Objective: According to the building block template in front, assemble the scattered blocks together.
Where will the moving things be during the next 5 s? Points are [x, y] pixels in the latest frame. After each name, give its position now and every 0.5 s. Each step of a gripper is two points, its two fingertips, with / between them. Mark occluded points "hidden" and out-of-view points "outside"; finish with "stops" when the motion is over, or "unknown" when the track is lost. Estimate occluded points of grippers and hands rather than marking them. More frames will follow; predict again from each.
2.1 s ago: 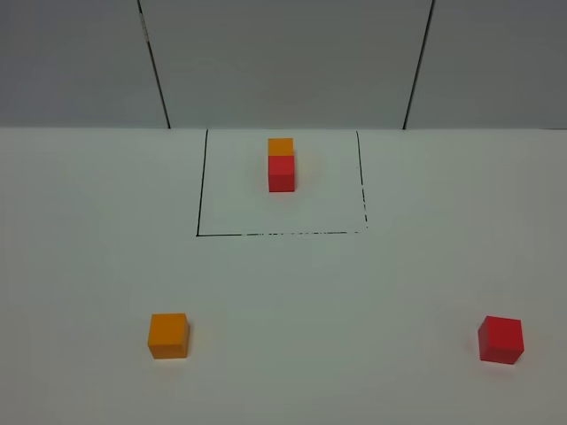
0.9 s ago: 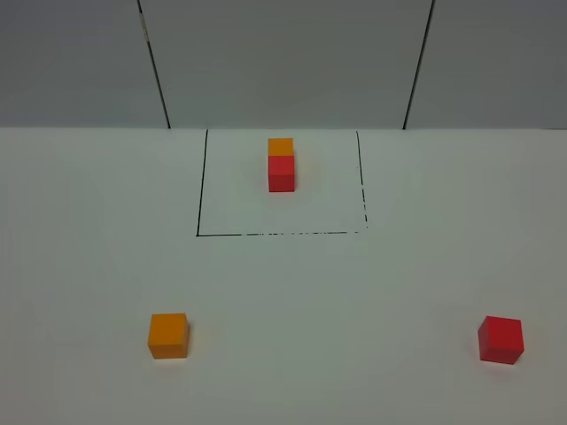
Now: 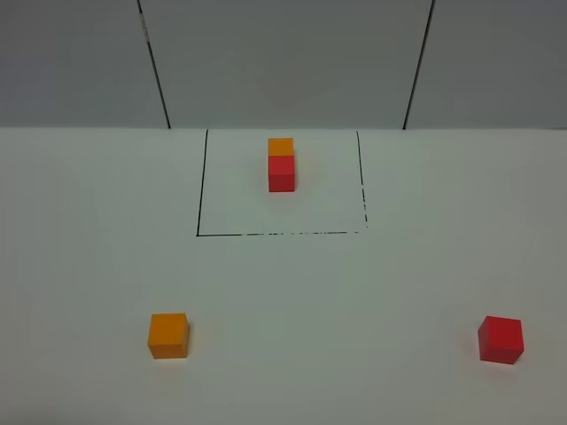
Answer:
orange block: [168, 336] [168, 336] [168, 336] [168, 336] [168, 336] [168, 336] [168, 336] [168, 336] [168, 337] [167, 327] [159, 298]
left gripper: outside [5, 336]/[80, 327] [53, 338]/[126, 339] [95, 331]/[166, 325] [132, 338]/[197, 336] [141, 343]/[204, 342] [144, 345]/[205, 344] [145, 348]/[200, 346] [149, 351]/[193, 350] [147, 339]/[184, 342] [138, 300]/[170, 317]

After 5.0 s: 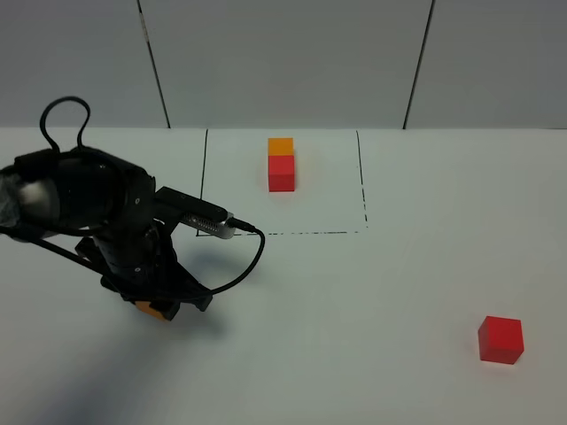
orange block: [158, 299] [173, 287] [194, 301] [230, 285] [253, 270] [269, 278] [271, 280] [272, 279] stops
left gripper: [136, 301]/[170, 317] [165, 284]/[168, 319] [187, 298]/[182, 339] [222, 287]/[216, 327] [247, 269]/[246, 305] [262, 273]/[260, 310] stops

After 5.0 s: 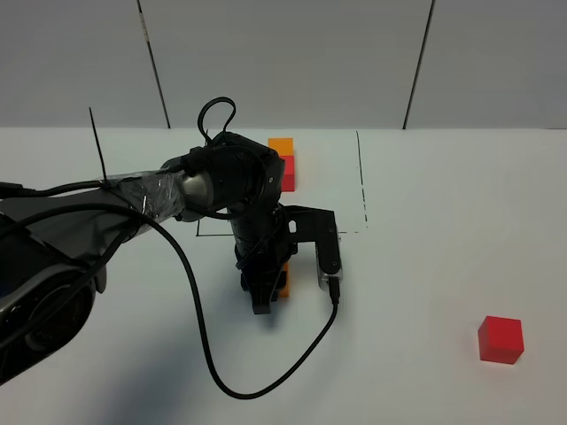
left gripper: [264, 274]/[262, 311] [265, 263]/[261, 307] [263, 251]/[260, 312] [260, 247]/[258, 310] [243, 204]/[259, 256] [57, 135]/[120, 152] outside outside outside outside outside

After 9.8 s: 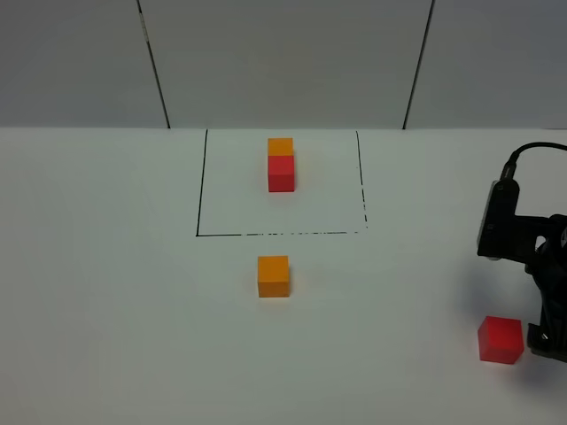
red block: [501, 340] [501, 340] [501, 340] [501, 340] [501, 340] [500, 339] [495, 327] [461, 284] [401, 275] [354, 271] [329, 273]
right gripper: [548, 297]/[542, 353] [531, 306]/[527, 364] [514, 315]/[512, 375] [512, 318]/[509, 379] [513, 320]/[510, 380] [515, 324]/[514, 381] [516, 329]/[522, 374] [485, 286]/[493, 327] [414, 271]/[418, 309] [360, 264]/[363, 300] [336, 268]/[337, 304]

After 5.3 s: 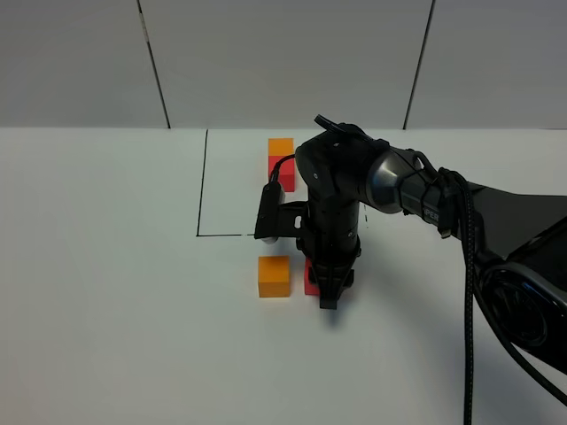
red block: [320, 274] [318, 275] [317, 276] [314, 277] [309, 279] stops
right gripper: [328, 270]/[329, 306] [327, 271]/[329, 307] [327, 272]/[329, 308] [326, 273]/[328, 309] [322, 274]/[322, 311] [320, 275]/[321, 312] [319, 275]/[321, 312] [317, 264]/[319, 313] [319, 243]/[313, 298] [324, 214]/[303, 263] [377, 211]/[330, 253]

